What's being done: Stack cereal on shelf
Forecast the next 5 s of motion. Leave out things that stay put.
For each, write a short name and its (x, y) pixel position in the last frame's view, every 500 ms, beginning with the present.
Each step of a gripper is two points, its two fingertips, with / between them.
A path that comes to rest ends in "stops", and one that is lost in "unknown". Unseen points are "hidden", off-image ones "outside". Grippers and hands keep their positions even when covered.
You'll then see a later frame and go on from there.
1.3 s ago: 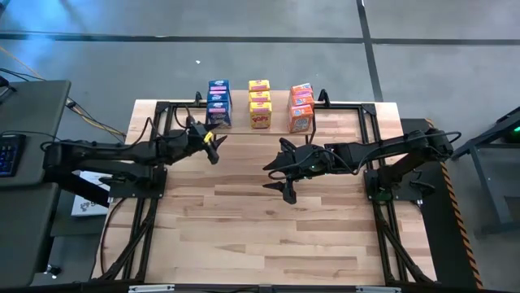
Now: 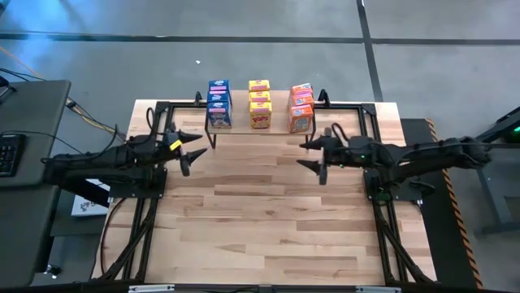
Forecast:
robot's left gripper: (203, 136)/(207, 149) (202, 138)/(206, 150) (202, 138)/(206, 150) (202, 138)/(206, 150) (202, 138)/(206, 150) (202, 138)/(206, 150) (201, 141)/(205, 153) (198, 144)/(201, 156) (199, 147)/(202, 159) stops
robot's right gripper: (295, 160)/(297, 146) (303, 153)/(307, 141) (292, 148)/(297, 136) (288, 143)/(294, 132) (286, 137)/(293, 127) (284, 144)/(290, 133) (292, 146)/(297, 134) (305, 147)/(310, 136) (312, 151)/(316, 140) (316, 143)/(322, 133) (328, 137)/(334, 126)

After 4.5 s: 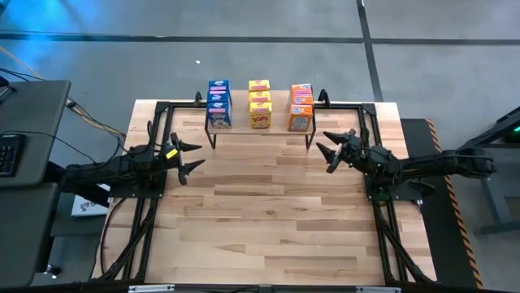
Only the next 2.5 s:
robot's right gripper: (316, 143)/(322, 133) (328, 137)/(334, 126) (323, 150)/(327, 139) (321, 157)/(325, 148) stops

